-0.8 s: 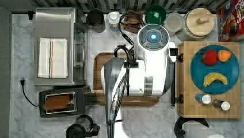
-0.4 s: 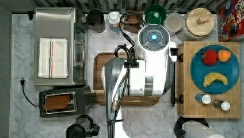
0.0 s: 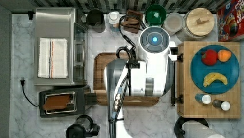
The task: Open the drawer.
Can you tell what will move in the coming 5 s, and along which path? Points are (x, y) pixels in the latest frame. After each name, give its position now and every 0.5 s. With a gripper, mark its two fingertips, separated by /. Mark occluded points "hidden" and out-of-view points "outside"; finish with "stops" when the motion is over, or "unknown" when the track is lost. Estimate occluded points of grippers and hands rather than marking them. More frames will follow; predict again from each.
wooden drawer with black handle: (203, 79) (203, 79) (203, 79) (203, 79) (203, 79) (203, 79) (203, 79) (203, 79) (203, 79) (198, 79) (186, 79)
gripper: (154, 68)/(139, 55) (162, 74)/(144, 68) (179, 81)/(161, 76) (194, 79)/(176, 74) (193, 76)/(175, 72) (186, 76)/(169, 73) (180, 80)/(164, 77) (179, 86)/(164, 83) (177, 84)/(162, 80) (173, 83)/(159, 77) (159, 80)/(144, 76)

